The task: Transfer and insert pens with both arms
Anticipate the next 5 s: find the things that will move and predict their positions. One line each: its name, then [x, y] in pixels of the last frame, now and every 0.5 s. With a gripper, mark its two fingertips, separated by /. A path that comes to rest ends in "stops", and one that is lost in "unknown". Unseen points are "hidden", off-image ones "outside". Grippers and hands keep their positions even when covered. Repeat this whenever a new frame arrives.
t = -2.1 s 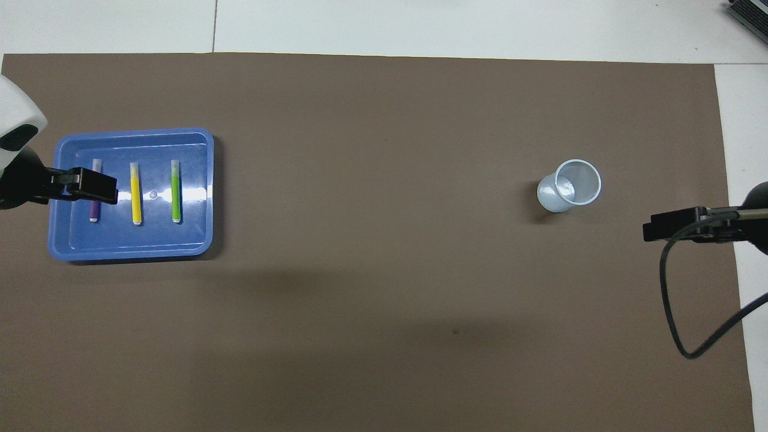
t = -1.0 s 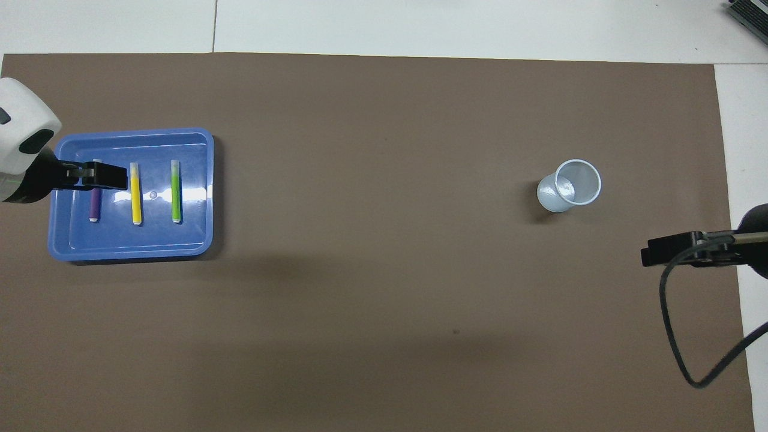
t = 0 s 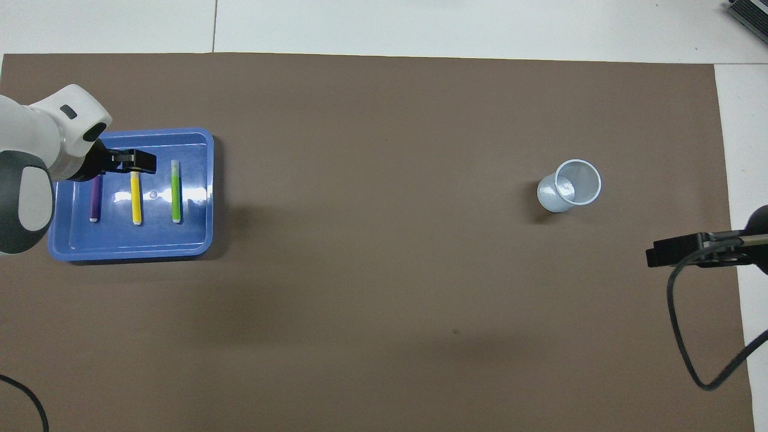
green pen: [175, 191] [175, 191] [175, 191] [175, 191] [175, 191] [173, 191] [171, 191] [178, 187] [192, 183] [221, 176] [253, 166]
robot's left gripper: [150, 167]/[103, 168] [164, 163]/[124, 166] [172, 166]/[138, 169] [178, 174]/[149, 176] [181, 178]/[160, 180] [181, 178]/[163, 180] [177, 181]/[170, 182] [174, 169]/[167, 170] [187, 167]/[181, 171] [220, 164]/[216, 171] [258, 159]/[255, 167]
robot's right gripper: [720, 257]/[653, 258] [720, 257]/[653, 258] [724, 254]/[657, 255] [728, 253]/[661, 253] [724, 253]/[656, 254] [724, 251]/[656, 252] [724, 251]/[657, 252] [731, 251]/[664, 250] [740, 265]/[670, 266] [723, 258]/[658, 266] [621, 214]/[574, 214]

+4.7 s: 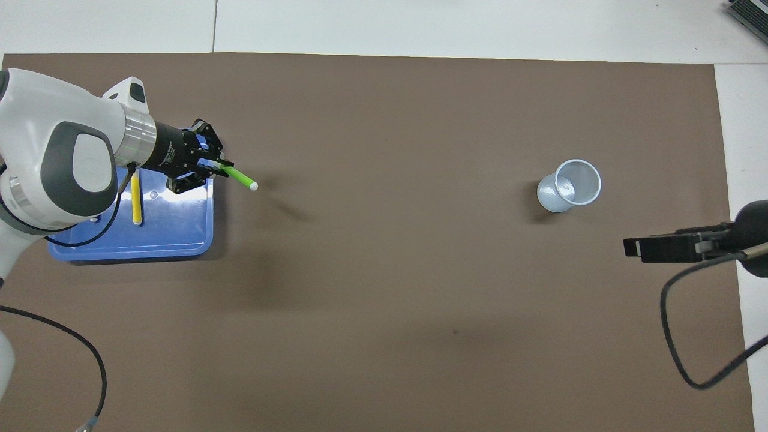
green pen: [232, 173] [264, 163] [304, 158] [331, 164] [346, 171] [355, 176] [360, 179] [360, 179] [361, 179] [371, 175] [409, 164]
robot's left gripper: [226, 163]/[223, 170] [267, 154]/[265, 163] [304, 153]/[304, 162] [330, 159]/[329, 168] [345, 168]/[344, 176] [354, 172]/[353, 180] [356, 173]/[355, 181] [356, 173]/[355, 181] [357, 173]/[356, 182] [357, 164]/[355, 188] [346, 150]/[339, 200]
robot's right gripper: [690, 241]/[633, 250] [561, 199]/[516, 191] [446, 196]/[406, 179] [415, 188]/[373, 181] [406, 181]/[368, 178] [397, 180]/[370, 178] [392, 179]/[370, 177] [387, 178]/[373, 177] [381, 177]/[372, 176] [383, 175]/[374, 174] [399, 166]/[390, 165]

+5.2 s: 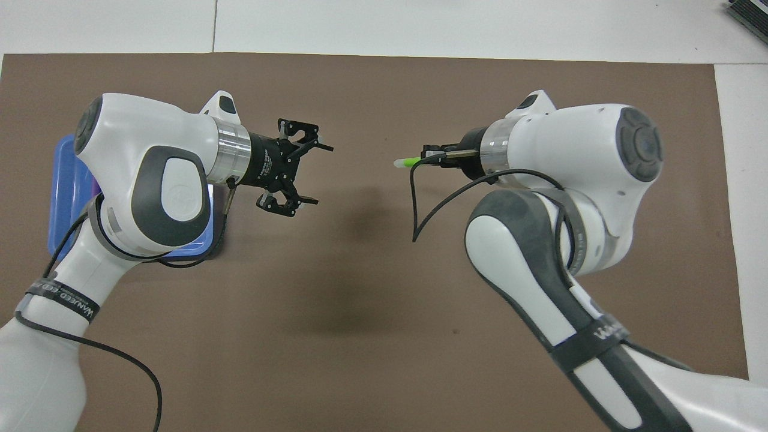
green pen: [426, 160] [513, 147] [591, 155] [594, 177] [594, 186] [587, 192] stops
robot's left gripper: [332, 149]/[319, 198] [296, 156]/[269, 196] [233, 166]/[192, 184] [185, 169]/[139, 172] [142, 172]/[96, 172] [139, 167]/[95, 166] [138, 162]/[99, 161] [143, 176]/[109, 176] [141, 184]/[113, 184] [142, 186]/[118, 187] [139, 190]/[126, 190]
robot's right gripper: [428, 159]/[419, 159] [550, 141]/[540, 141] [617, 155]/[608, 157] [608, 175]/[599, 177] [617, 179]/[607, 181] [606, 180]/[596, 183] [603, 183]/[594, 185] [611, 181]/[589, 186] [644, 175]/[596, 185] [671, 202]/[617, 211] [680, 213]/[624, 223]

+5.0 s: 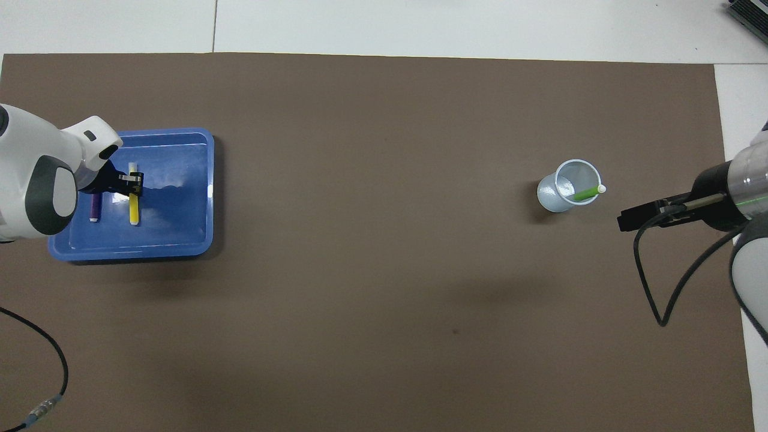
yellow pen: [133, 193] [134, 193] [137, 185] [142, 186] [180, 190] [235, 183] [286, 170] [344, 163] [380, 168] [411, 184] [425, 195]
robot's left gripper: [140, 190]/[124, 190] [138, 189]/[131, 189] [140, 178]/[133, 178] [150, 187]/[143, 188] [188, 184]/[182, 189] [237, 180]/[233, 187] [301, 161]/[299, 169] [345, 153]/[345, 162] [393, 163]/[394, 172] [413, 179]/[413, 188] [426, 190]/[426, 199]
robot's right gripper: [680, 213]/[624, 223] [679, 215]/[623, 225] [674, 226]/[619, 237] [674, 228]/[619, 238] [675, 224]/[620, 234] [674, 222]/[619, 232] [674, 219]/[618, 229] [620, 207]/[573, 210] [519, 192]/[475, 189] [502, 184]/[458, 182] [460, 183]/[428, 182]

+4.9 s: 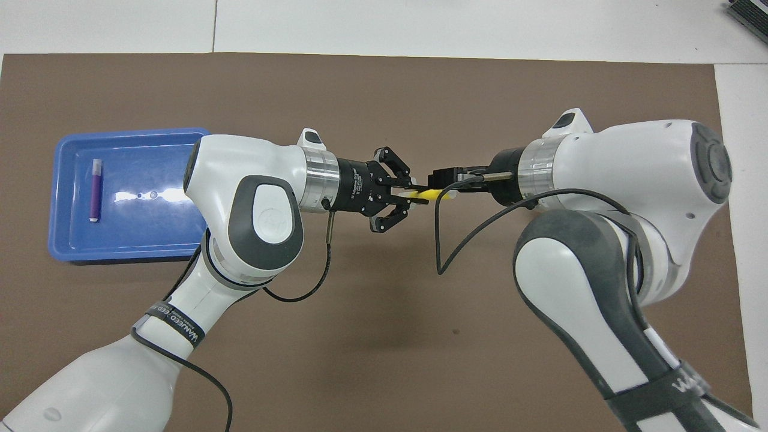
yellow pen: [425, 194] [425, 195] [426, 196] [426, 196] [426, 196] [426, 196] [428, 195] [454, 186] [535, 186] [597, 192] [597, 190]
robot's left gripper: [424, 188]/[423, 197] [428, 191]/[428, 200] [428, 191]/[428, 200] [428, 191]/[428, 200] [428, 191]/[428, 200] [428, 191]/[427, 200] [427, 182]/[427, 201] [419, 156]/[418, 212] [370, 170]/[350, 217] [264, 160]/[235, 197] [209, 170]/[164, 185]
robot's right gripper: [466, 183]/[432, 182] [452, 189]/[422, 189] [466, 196]/[440, 195] [463, 196]/[442, 195] [459, 195]/[442, 194] [451, 195]/[442, 195] [451, 194]/[443, 194] [473, 184]/[465, 184] [559, 181]/[549, 182] [626, 186]/[616, 189] [615, 185]/[605, 187]

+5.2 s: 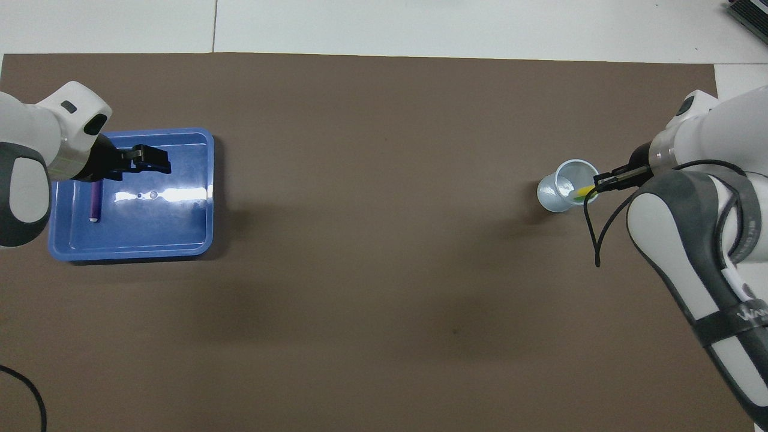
green pen: [583, 194] [582, 196] [582, 196] [581, 197] hidden [568, 184] stops
yellow pen: [592, 188] [582, 185] [577, 186] [572, 191] stops
purple pen: [96, 191] [96, 191] [96, 191] [96, 191] [96, 191] [96, 191] [97, 191] [98, 192] [120, 191] [157, 188] [180, 186]
robot's left gripper: [174, 167]/[129, 176] [122, 169]/[76, 167] [114, 178]/[72, 177] [112, 181]/[76, 179] [110, 185]/[76, 183] [105, 188]/[79, 186] [102, 188]/[88, 187] [100, 188]/[92, 188] [102, 182]/[95, 182] [141, 179]/[135, 183] [194, 184]/[189, 191]
robot's right gripper: [609, 184]/[600, 186] [596, 181]/[587, 183] [581, 180]/[572, 183] [580, 181]/[569, 183] [598, 180]/[554, 186] [635, 198]/[579, 205] [661, 218]/[600, 225] [662, 222]/[601, 229] [650, 230]/[591, 236] [647, 235]/[589, 241] [624, 232]/[568, 240]

